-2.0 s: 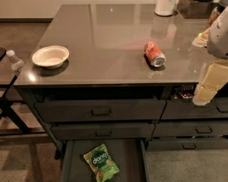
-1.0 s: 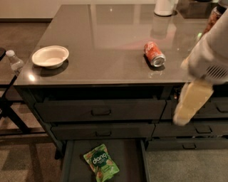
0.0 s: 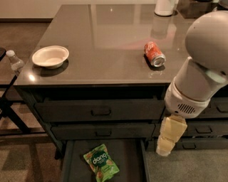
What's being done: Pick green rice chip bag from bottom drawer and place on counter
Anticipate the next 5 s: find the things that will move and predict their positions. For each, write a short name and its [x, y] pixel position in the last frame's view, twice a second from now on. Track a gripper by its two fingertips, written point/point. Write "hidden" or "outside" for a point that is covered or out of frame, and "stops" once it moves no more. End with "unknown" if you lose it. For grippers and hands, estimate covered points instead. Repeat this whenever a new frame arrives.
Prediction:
robot gripper with yellow fingers: [162, 154]/[168, 103] [151, 164]/[157, 118] [141, 175]/[146, 134] [129, 181]/[135, 147] [117, 181]/[124, 156] [111, 181]/[119, 160] [109, 181]/[117, 162] [107, 181]/[116, 165] [105, 181]/[114, 167] [103, 181]/[113, 169] [101, 181]/[111, 171]

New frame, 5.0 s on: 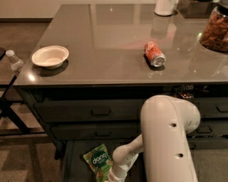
robot gripper with yellow fingers: [101, 181]/[111, 171] [100, 181]/[111, 170] [97, 181]/[112, 166] [94, 181]/[111, 165] [94, 181]/[111, 165] [93, 179]/[110, 163] [94, 176]/[111, 161] [93, 175]/[111, 160] [93, 173]/[111, 159] [92, 172]/[110, 159] [91, 171]/[109, 159]

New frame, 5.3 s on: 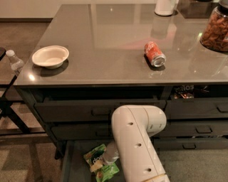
green rice chip bag: [101, 163] [101, 163] [101, 163] [102, 163] [103, 162] [103, 162] [104, 163] [106, 164] [107, 165] [113, 167] [117, 167]
robot gripper with yellow fingers: [91, 171]/[109, 159] [90, 172]/[108, 160] [92, 172]/[107, 162] [96, 170]/[104, 164] [98, 169]/[102, 166] [99, 169]/[103, 166] [100, 169]/[104, 166] [102, 169]/[106, 167] [104, 170]/[108, 167] [110, 172]/[113, 169] [113, 173]/[117, 170]

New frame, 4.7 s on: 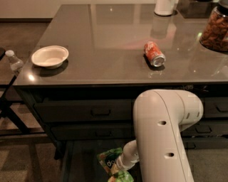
green rice chip bag: [115, 167] [118, 167] [120, 167] [122, 166] [122, 162] [123, 160] [124, 160] [126, 157] [126, 155] [130, 141] [134, 127]
robot gripper with yellow fingers: [112, 173]/[115, 170] [114, 173]/[117, 170] [116, 174]/[119, 170] [117, 173]/[121, 169] [118, 169]/[121, 166] [118, 167]/[122, 164] [119, 167]/[123, 164] [121, 165]/[124, 162] [121, 163]/[125, 160] [125, 149]/[129, 146] [129, 136]/[133, 132]

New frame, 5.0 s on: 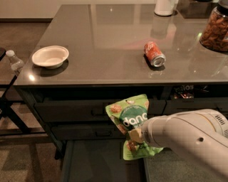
green rice chip bag: [134, 127] [136, 117] [138, 107] [137, 96] [130, 85] [125, 68] [122, 63] [118, 41] [115, 36] [112, 40] [108, 46]
robot gripper with yellow fingers: [129, 136]/[133, 132] [131, 127]/[135, 123] [133, 118]/[137, 114] [132, 108]/[136, 104] [126, 95]/[130, 91] [121, 79]/[125, 75] [118, 73]/[122, 69] [115, 51]/[119, 47] [113, 45]/[117, 41] [110, 48]/[114, 44] [107, 52]/[111, 49]

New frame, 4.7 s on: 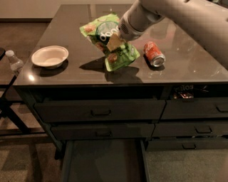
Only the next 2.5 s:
green rice chip bag: [110, 42] [107, 48] [105, 55] stops
robot gripper with yellow fingers: [108, 49]/[113, 46] [106, 54]/[110, 50] [103, 60]/[108, 57] stops

